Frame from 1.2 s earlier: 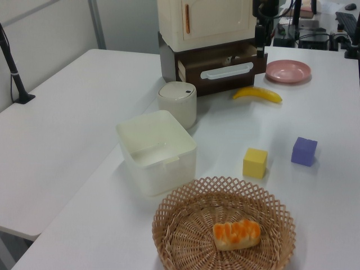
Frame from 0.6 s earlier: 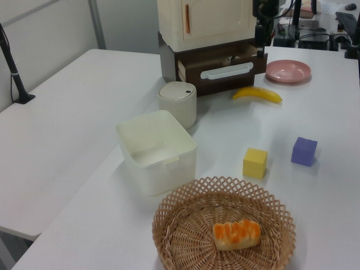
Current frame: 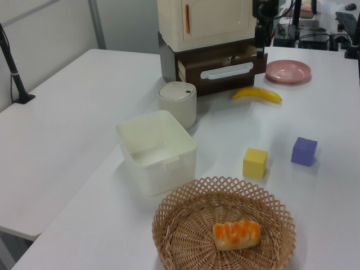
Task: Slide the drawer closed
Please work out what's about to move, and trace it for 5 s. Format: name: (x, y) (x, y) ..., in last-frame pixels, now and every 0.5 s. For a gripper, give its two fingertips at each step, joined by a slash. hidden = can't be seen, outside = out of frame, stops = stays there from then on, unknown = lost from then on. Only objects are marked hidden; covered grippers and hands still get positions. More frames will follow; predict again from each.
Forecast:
brown drawer with white handle: (223, 66) (223, 66) (223, 66) (223, 66) (223, 66) (222, 65) (219, 60) (215, 56) stops
gripper: (266, 47)/(261, 57) (266, 48)/(261, 58) (265, 54)/(262, 58) (260, 63)/(257, 65) (245, 79)/(244, 80) (235, 81)/(234, 81) (226, 70)/(226, 70) (227, 67)/(226, 67) (226, 66)/(226, 66) (227, 63)/(226, 63) (232, 57)/(225, 58)

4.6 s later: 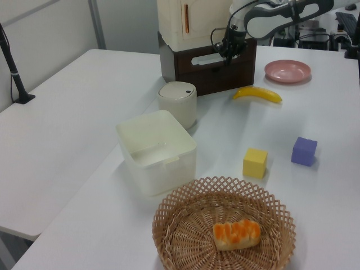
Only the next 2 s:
gripper: (228, 62)/(225, 63) (235, 51)/(226, 54) (249, 49)/(233, 59) (255, 52)/(242, 63) (264, 55)/(253, 67)

